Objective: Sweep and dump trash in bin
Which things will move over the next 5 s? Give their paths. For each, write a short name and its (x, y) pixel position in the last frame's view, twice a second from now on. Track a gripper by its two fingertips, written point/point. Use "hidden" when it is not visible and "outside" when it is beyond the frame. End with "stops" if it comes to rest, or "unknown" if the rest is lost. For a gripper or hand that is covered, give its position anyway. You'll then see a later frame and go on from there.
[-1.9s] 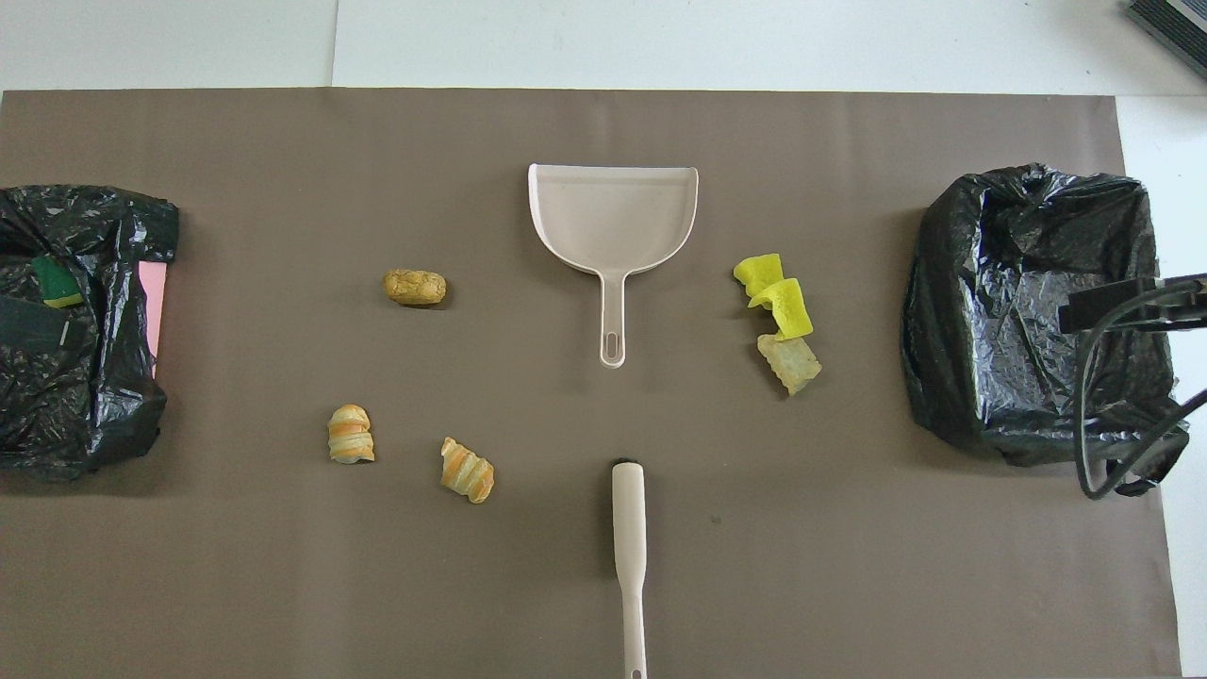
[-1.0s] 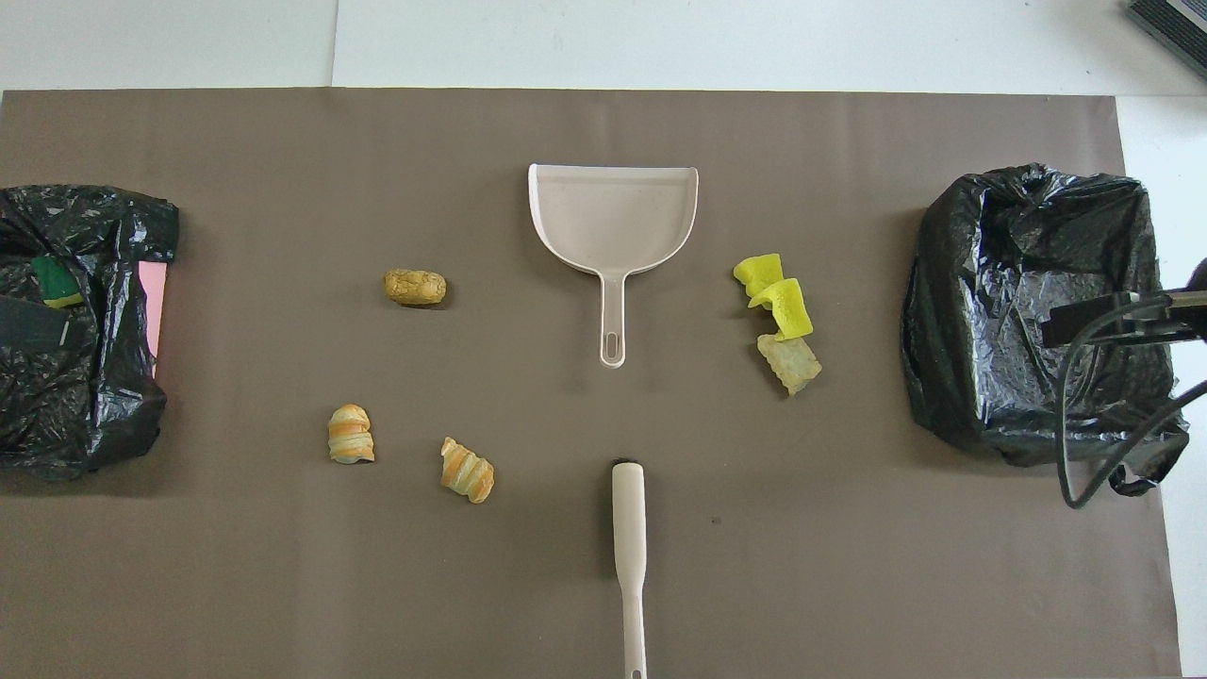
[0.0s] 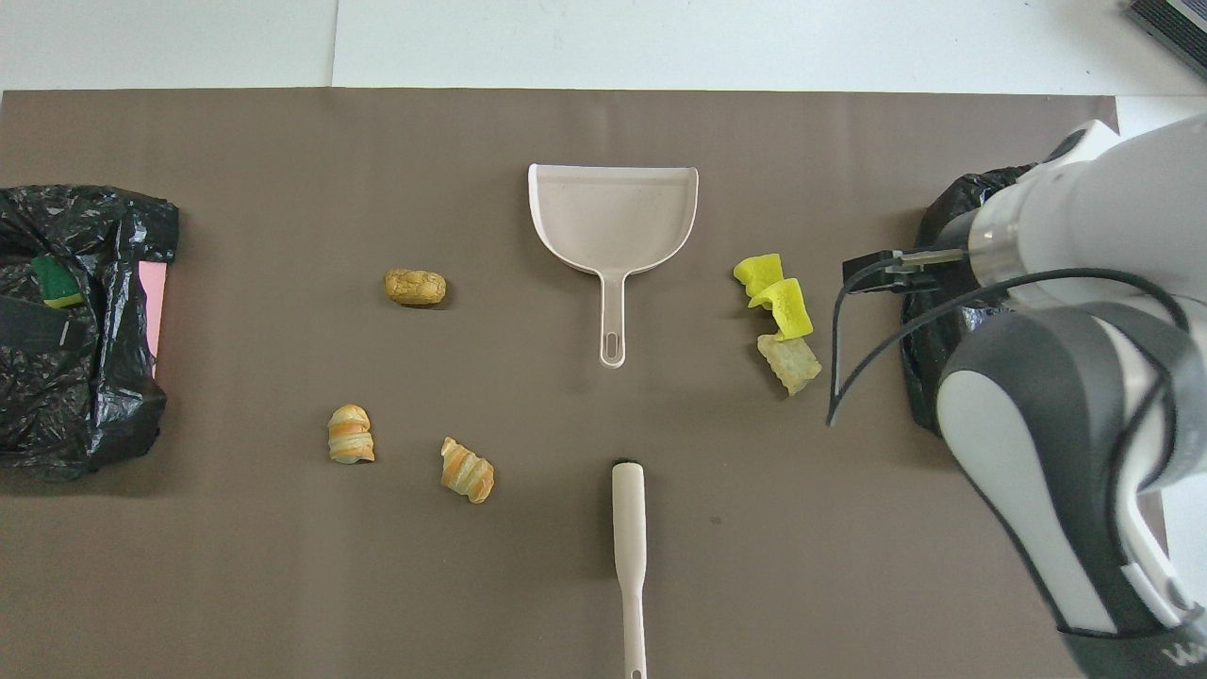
beige dustpan: (613, 234) (613, 234) (613, 234) (613, 234) (613, 234) (610, 224) (657, 214) (723, 232) (768, 262) (756, 283) (756, 283)
robot's left gripper: (71, 336)/outside (71, 339)/outside (70, 345)/outside (72, 346)/outside (76, 347)/outside (101, 360)/outside (294, 404)/(187, 382) (535, 507)/(446, 488) (644, 581)/(567, 564) (672, 635)/(600, 617) (654, 635)/(622, 629)
robot's right gripper: (940, 275)/(852, 280) (759, 271)/(684, 262) (667, 281)/(598, 275) (662, 288)/(594, 287) (647, 298)/(605, 298) (642, 292)/(620, 296) (722, 269)/(701, 282) (810, 258)/(796, 278) (871, 263)/(865, 286) (852, 277)/(848, 301) (853, 277)/(849, 300)

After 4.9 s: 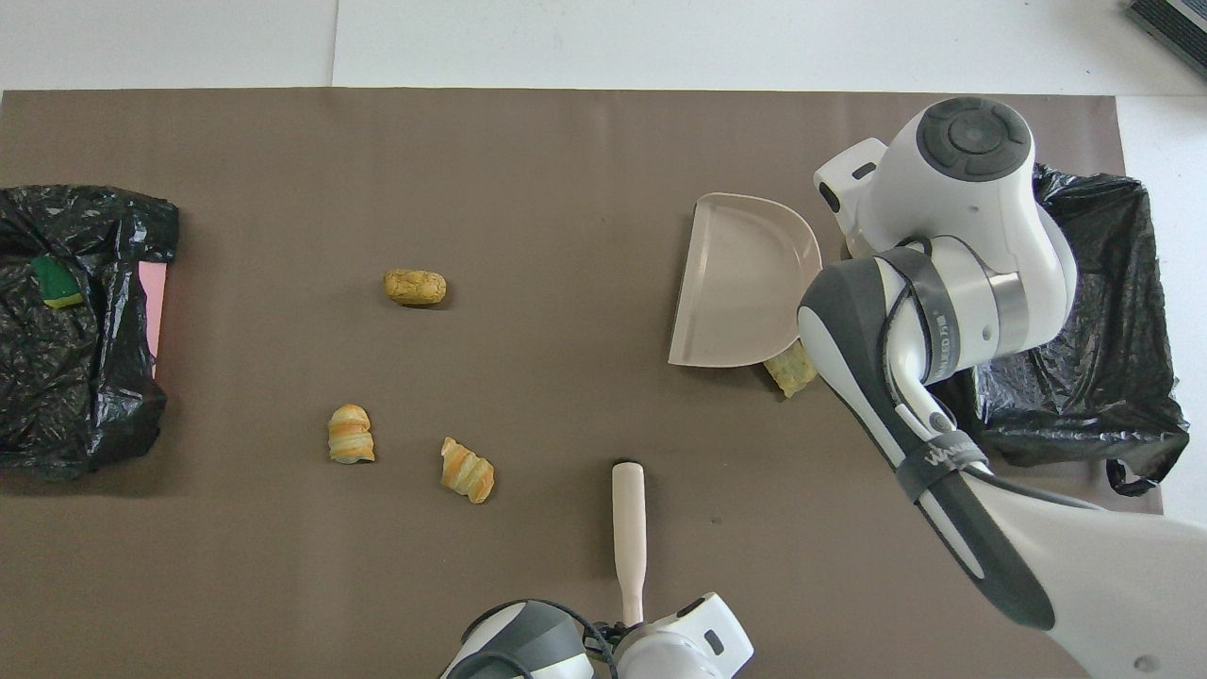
beige dustpan: (756, 283) (756, 283) (733, 291) (702, 317) (664, 340) (624, 366) (616, 363) stops
beige hand brush: (630, 562) (612, 547) (525, 508) (423, 477) (340, 473) (330, 514) (415, 531) (461, 517) (483, 485) (521, 447) (523, 402)
plump striped croissant piece: (351, 434) (351, 434) (351, 434) (351, 434) hidden (353, 433) (390, 424) (404, 412) (404, 398) (404, 392) hidden
tapered striped croissant piece: (466, 470) (466, 470) (466, 470) (466, 470) (466, 470) (466, 470) (467, 468) (480, 453) (501, 429) (540, 406) (579, 408)
robot's left gripper: (659, 637)/(619, 629) (627, 618)/(606, 615) (538, 569)/(516, 571) (449, 524)/(428, 531) (369, 518)/(348, 528) (361, 549)/(341, 560) (449, 574)/(430, 586) (500, 562)/(482, 574) (517, 522)/(500, 534) (545, 504)/(526, 511) (580, 426)/(560, 432)
robot's right gripper: (853, 277)/(849, 300) (853, 277)/(849, 300) (832, 282)/(827, 306) (793, 314)/(790, 337) (759, 330)/(756, 353) (713, 357)/(710, 381) (702, 360)/(699, 383) stops

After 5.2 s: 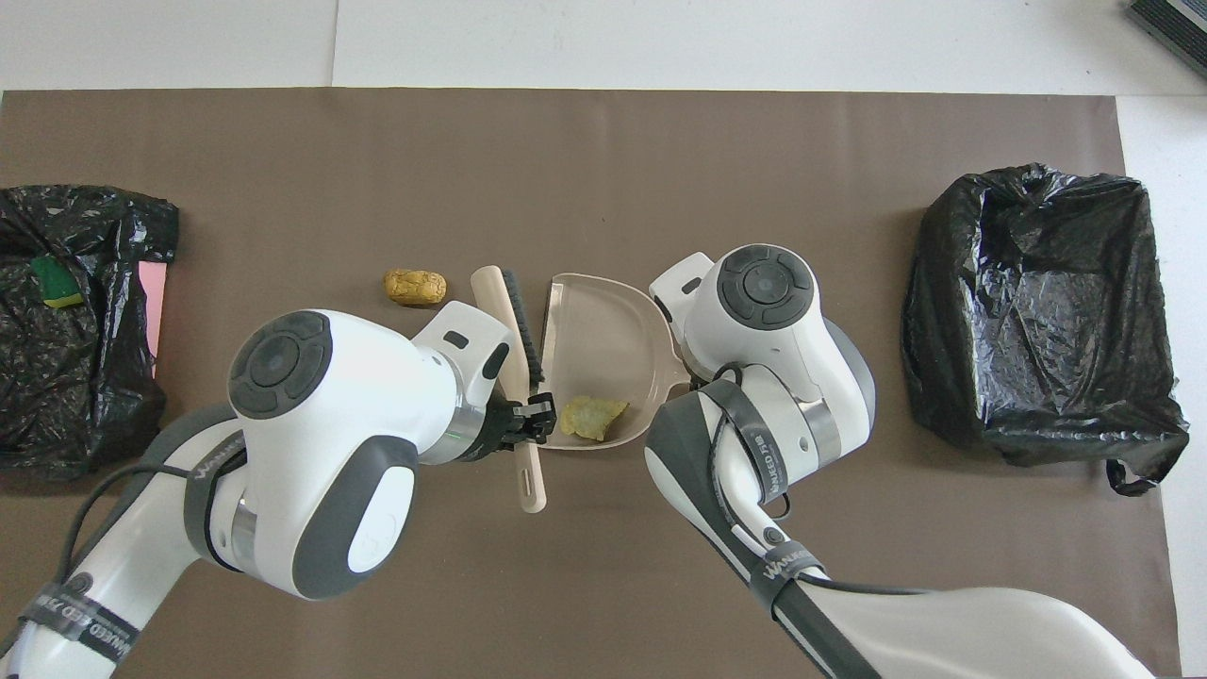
beige hand brush: (509, 381) (355, 390) (361, 438) (449, 434) (533, 432) (573, 397) (506, 349) (397, 308) (334, 296) (357, 319) (449, 369)
golden bread roll: (415, 287) (415, 287) (415, 287) (415, 287) (415, 287) (415, 287) hidden (415, 287) (415, 287) (429, 293) (522, 332)
plump striped croissant piece: hidden (404, 392) (416, 390) (476, 379) (573, 362) (606, 356) stops
robot's left gripper: (541, 430)/(520, 437) (376, 440)/(353, 445) (367, 493)/(346, 498) (477, 477)/(458, 481) (549, 489)/(529, 491) (610, 444)/(589, 445) (525, 409)/(504, 411) (397, 359)/(376, 360) (324, 349)/(304, 344) (334, 372)/(317, 363) (419, 420)/(405, 408)

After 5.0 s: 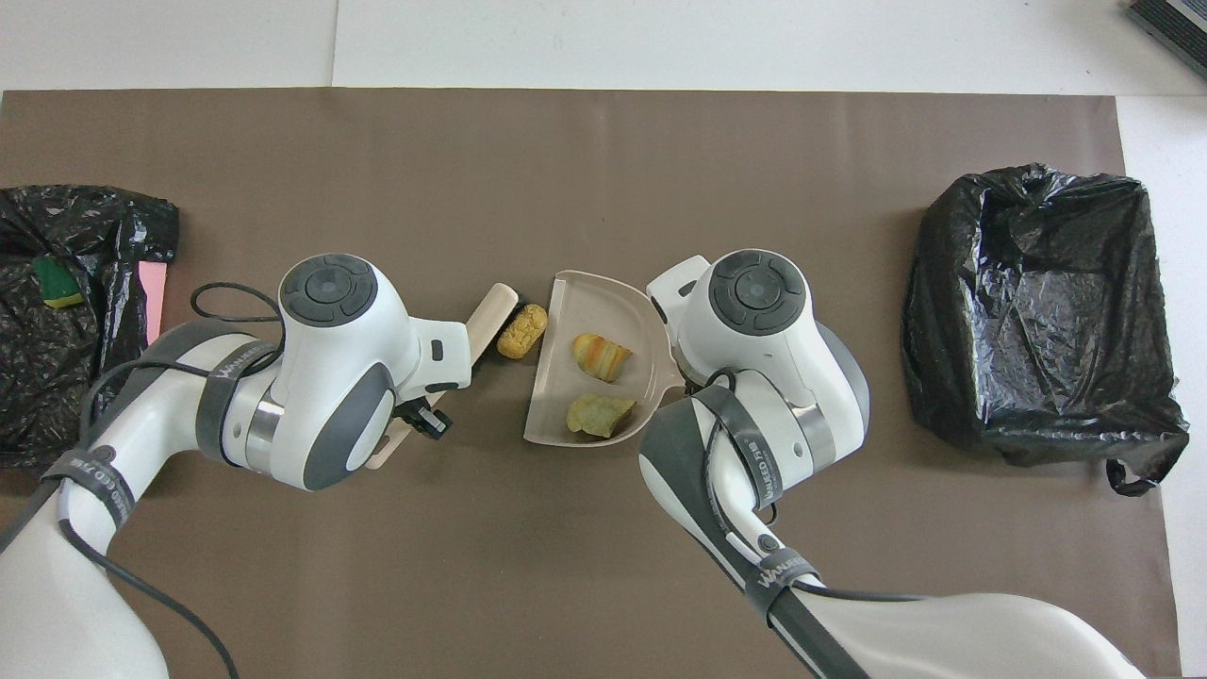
beige dustpan: (611, 360) (611, 360) (611, 360) (617, 355) (665, 324) (802, 264) (1011, 230) (1152, 274) (1170, 298) (1155, 313) (1160, 287)
beige hand brush: (449, 370) (495, 385) (520, 387) (497, 385) (473, 389) (492, 424) (550, 517) (588, 585) (594, 594) stops
golden bread roll: (522, 332) (563, 347) (577, 347) (582, 341) (629, 304) (766, 242) (975, 208) (1114, 259) (1090, 304) (996, 352) (997, 351)
plump striped croissant piece: (602, 356) (607, 358) (620, 366) (626, 360) (672, 329) (807, 275) (1013, 245) (1165, 282) (1151, 303) (1057, 346) (1039, 361)
tapered striped croissant piece: (600, 413) (600, 413) (600, 413) (605, 408) (645, 377) (774, 323) (978, 292) (1125, 337) (1132, 364) (1124, 384) (1079, 380)
robot's left gripper: (419, 420)/(405, 408) (478, 436)/(462, 426) (510, 441)/(492, 434) (500, 436)/(480, 432) (480, 440)/(459, 440) (496, 466)/(475, 466) (561, 576)/(540, 576) (600, 674)/(578, 674) outside (624, 597)/(553, 599) (516, 426)/(431, 421)
robot's right gripper: (699, 365)/(695, 387) (699, 365)/(695, 387) (699, 365)/(695, 387) (700, 365)/(695, 387) (749, 340)/(742, 362) (907, 290)/(895, 314) (1123, 265)/(1108, 289) outside outside outside outside

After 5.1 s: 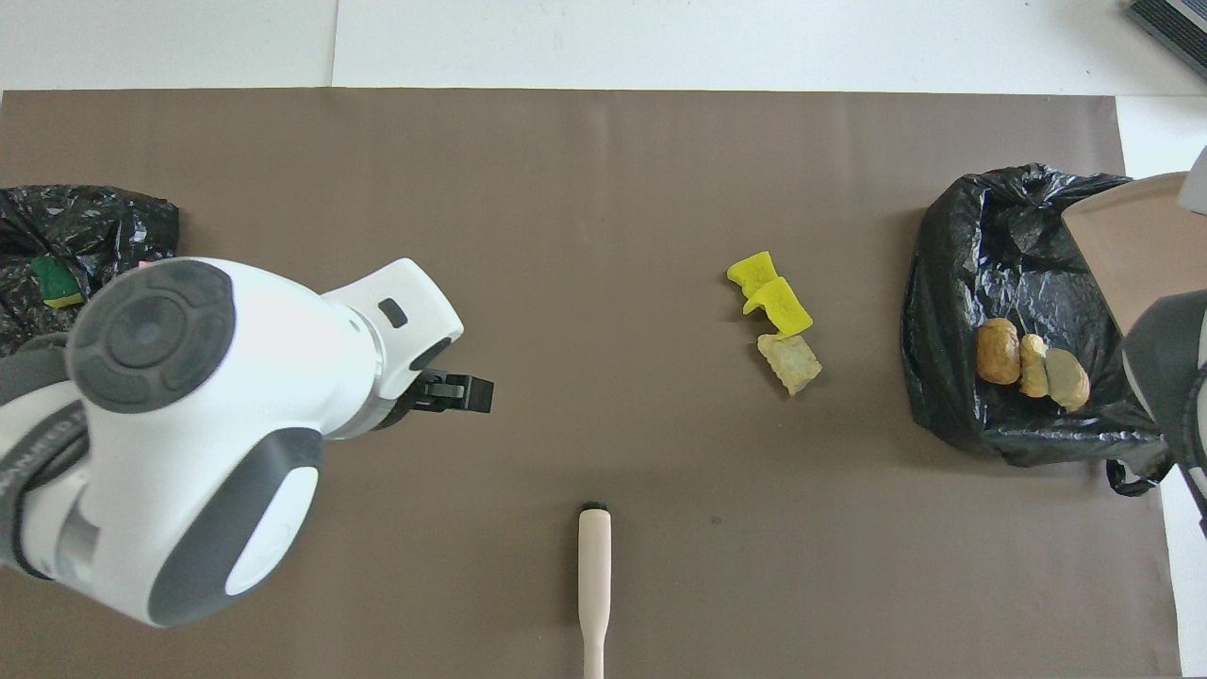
beige dustpan: (1162, 279) (1066, 249) (942, 221) (801, 210) (692, 222) (620, 235) (594, 245) (594, 254) stops
robot's left gripper: (466, 394)/(377, 385) (292, 338)/(178, 320) (187, 303)/(68, 297) (134, 302)/(12, 303) (126, 298)/(4, 292) (125, 299)/(4, 292) (106, 300)/outside (112, 301)/outside (121, 304)/outside (143, 281)/(23, 271) (227, 232)/(120, 214)
robot's right gripper: outside outside (1072, 256)/(1050, 284) (851, 297)/(823, 308) (719, 310)/(692, 311) (621, 312)/(596, 307) (595, 319)/(571, 315) (605, 329)/(573, 325) (627, 334)/(554, 327) (666, 449)/(584, 447) (651, 618)/(573, 622)

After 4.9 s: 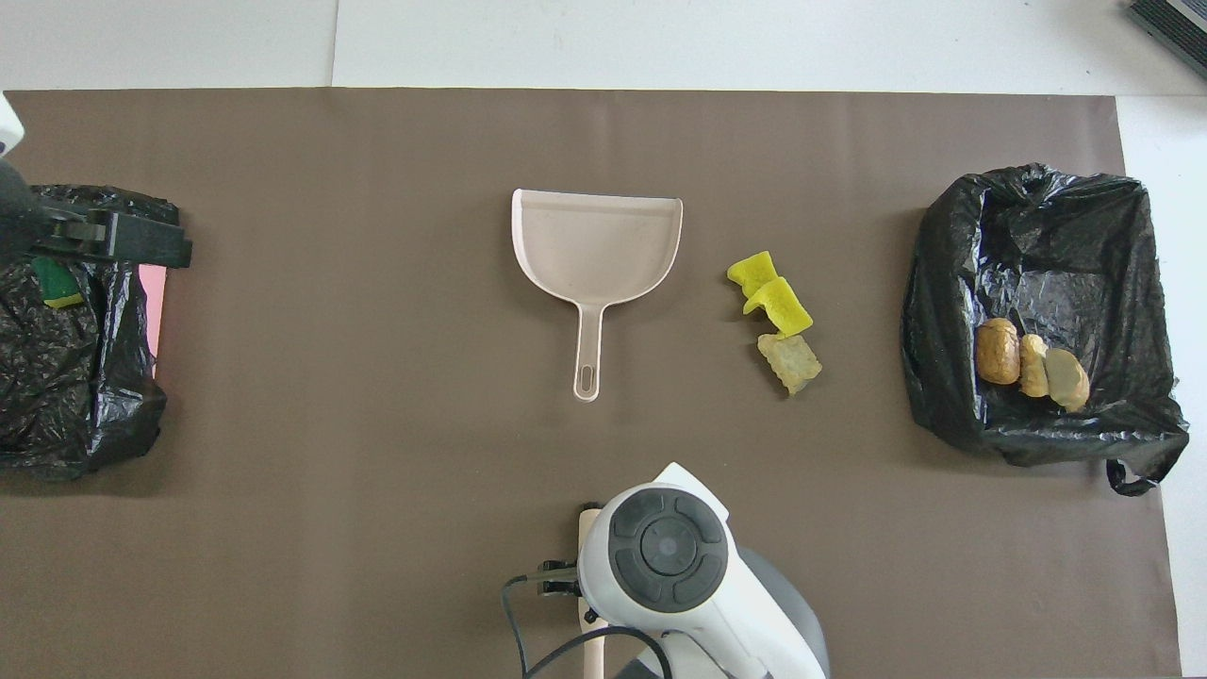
beige dustpan: (596, 260) (596, 260) (596, 260) (596, 260) (596, 260) (596, 260) (596, 258) (591, 251) (576, 287) (572, 312) (575, 326)
beige hand brush: (594, 594) (594, 594) (594, 594) (602, 590) (659, 557) (783, 486) (857, 376) (844, 356) (848, 358) (829, 368) (775, 387)
bright yellow scrap: (771, 292) (771, 292) (771, 292) (771, 292) (771, 292) (771, 292) (771, 292) (771, 292) (768, 294) (756, 299) (709, 309)
pale yellow pastry scrap: (790, 362) (790, 362) (790, 362) (790, 362) (790, 362) (790, 362) (790, 362) (790, 362) (788, 363) (780, 367) (732, 381)
robot's left gripper: (187, 248)/(73, 234) (318, 200)/(226, 175) (498, 244)/(419, 216) (603, 311)/(531, 293) (621, 339)/(553, 330) (596, 336)/(565, 333) (592, 336)/(568, 333) (563, 333)/(541, 324) (503, 349)/(490, 330) (499, 363)/(488, 343) (494, 365)/(486, 344)
robot's right gripper: (654, 579)/(574, 582) (637, 677)/outside outside outside (664, 629)/(644, 629) (801, 554)/(779, 555) (887, 432)/(864, 436) (881, 398)/(861, 405) (890, 398)/(871, 405) (862, 413)/(843, 419) (774, 442)/(756, 447)

